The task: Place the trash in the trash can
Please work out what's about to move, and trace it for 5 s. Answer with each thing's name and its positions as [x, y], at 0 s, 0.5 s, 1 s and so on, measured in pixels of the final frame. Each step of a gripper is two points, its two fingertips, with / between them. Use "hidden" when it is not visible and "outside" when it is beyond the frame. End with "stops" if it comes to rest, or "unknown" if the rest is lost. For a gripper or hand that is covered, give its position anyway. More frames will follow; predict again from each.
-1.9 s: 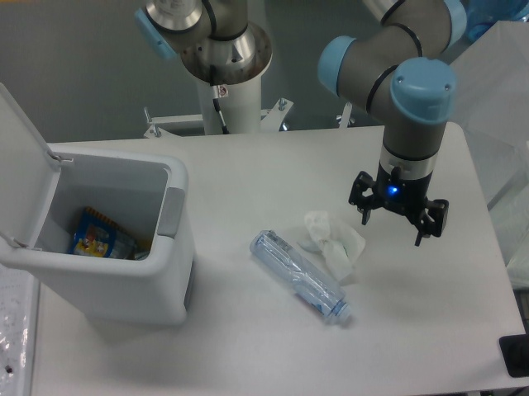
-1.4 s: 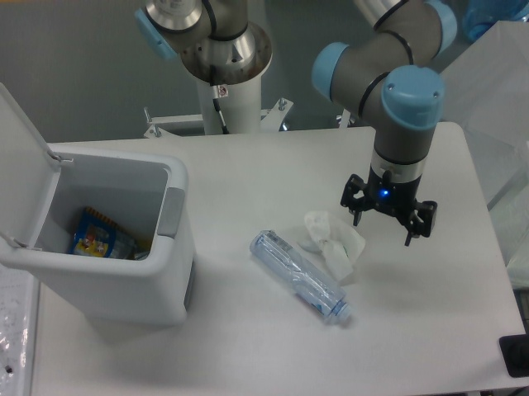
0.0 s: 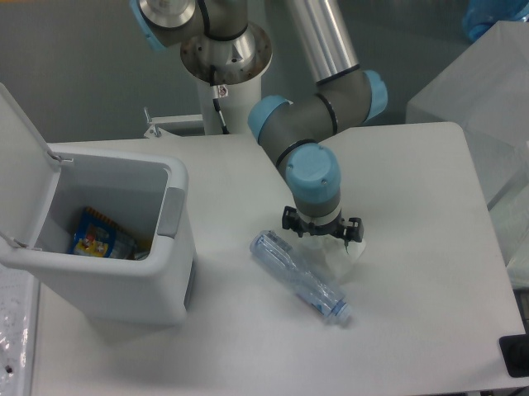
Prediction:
crumpled white wrapper: [334, 243] [341, 250] [349, 256] [348, 262] [338, 268] [328, 274] [255, 259] [154, 245] [109, 244] [107, 247] [113, 248]
gripper: [349, 240]/[307, 232] [341, 242]/[305, 236] [326, 240]/[324, 240] [349, 233]/[347, 232] [352, 240]/[349, 240] [330, 256]/[325, 256] [241, 250]/[235, 250] [136, 216]/[124, 212] [128, 202]/[71, 178] [176, 208]/[111, 187] [295, 246]/[233, 241]

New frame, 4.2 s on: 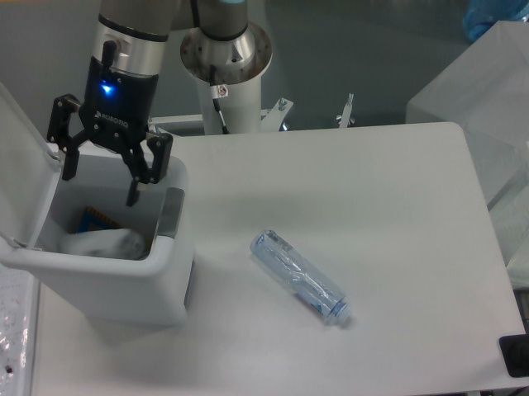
crumpled white wrapper: [103, 246] [109, 247] [115, 248] stops
clear plastic bottle: [300, 277] [300, 277] [300, 277] [300, 277] [300, 277] [300, 277] [300, 277] [301, 277] [305, 275] [309, 272] [315, 276]
gripper: [131, 200]/[69, 175] [219, 219]/[155, 203] [326, 260]/[267, 260] [355, 273]/[305, 282] [362, 283]/[316, 295] [367, 297]/[326, 318] [372, 302]/[336, 328] [363, 303]/[332, 326] [356, 307]/[336, 322] [347, 315]/[346, 315] [360, 317]/[360, 318]

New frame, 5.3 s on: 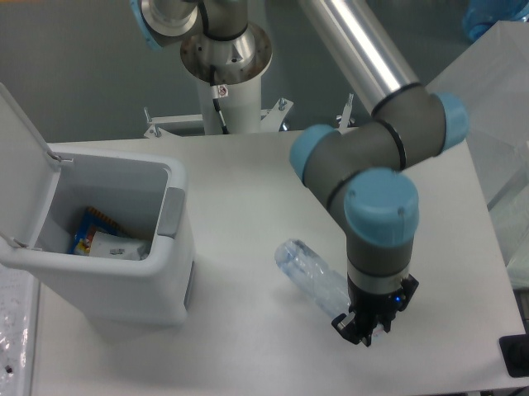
clear plastic bottle: [323, 285] [323, 313] [272, 293] [197, 235] [123, 221] [108, 231] [123, 238] [135, 237] stops
gripper: [377, 332]/[376, 332] [379, 351]/[378, 352] [317, 322]/[315, 322] [212, 239]/[210, 239] [106, 226]/[102, 225] [103, 243]/[93, 240] [136, 251]/[73, 230] [214, 256]/[140, 237] [362, 283]/[298, 282] [415, 283]/[356, 283] [416, 265]/[364, 246]

